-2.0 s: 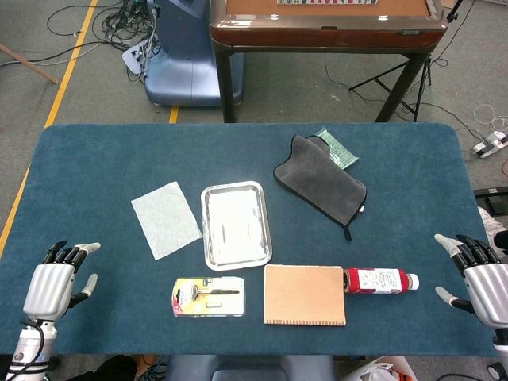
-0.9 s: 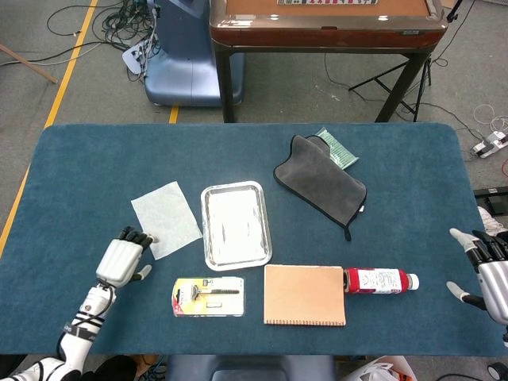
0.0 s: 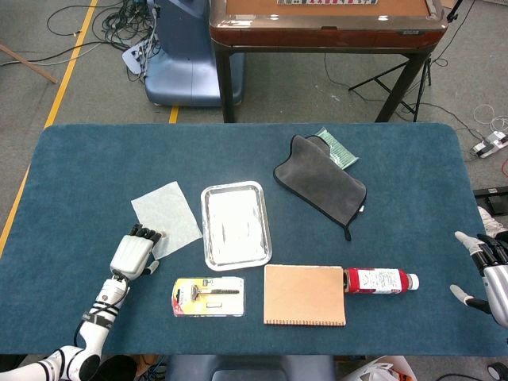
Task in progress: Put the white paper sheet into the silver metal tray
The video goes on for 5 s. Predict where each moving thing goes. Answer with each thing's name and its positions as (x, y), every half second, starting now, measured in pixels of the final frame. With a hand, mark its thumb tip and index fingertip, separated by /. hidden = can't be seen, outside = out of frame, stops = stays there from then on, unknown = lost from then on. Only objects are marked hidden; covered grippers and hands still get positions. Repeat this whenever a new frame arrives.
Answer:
white paper sheet: (166, 220) (166, 220) (166, 217) (166, 216) (165, 214) (166, 212) (168, 208) (170, 203) (171, 199) (182, 196) (200, 213)
left robot hand: (157, 262)/(165, 235) (159, 262)/(166, 234) (159, 259)/(164, 232) (157, 254)/(161, 231) (154, 252)/(158, 232) (152, 248)/(155, 234) (153, 243)/(155, 230) (158, 234)/(160, 223) (171, 225)/(172, 219) (198, 216)/(200, 209) (218, 228)/(220, 222)

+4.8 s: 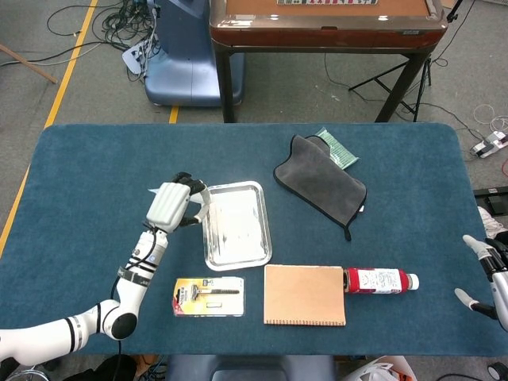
white paper sheet: (183, 198) (226, 235) (238, 238) (232, 230) (230, 228) stops
left robot hand: (206, 207)/(208, 201) (235, 260)/(238, 253) (246, 266)/(249, 258) (234, 262)/(237, 254) (229, 260)/(232, 253) (227, 259)/(230, 252) (225, 257)/(230, 250) (224, 258)/(234, 244) (221, 260)/(238, 232) (220, 252)/(232, 222) (224, 238)/(221, 216)

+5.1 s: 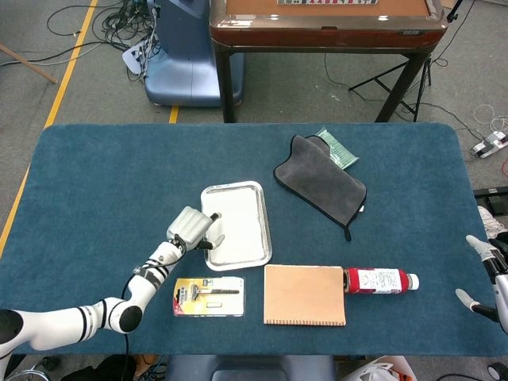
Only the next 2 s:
left robot hand: (223, 236)/(221, 215) (221, 233)/(217, 213) (224, 235)/(220, 214) (226, 233)/(222, 211) (198, 224)/(196, 194)
right robot hand: (456, 291)/(467, 237) (459, 291)/(470, 237) (461, 291)/(474, 238) (464, 292)/(477, 238) (459, 289)/(469, 235)

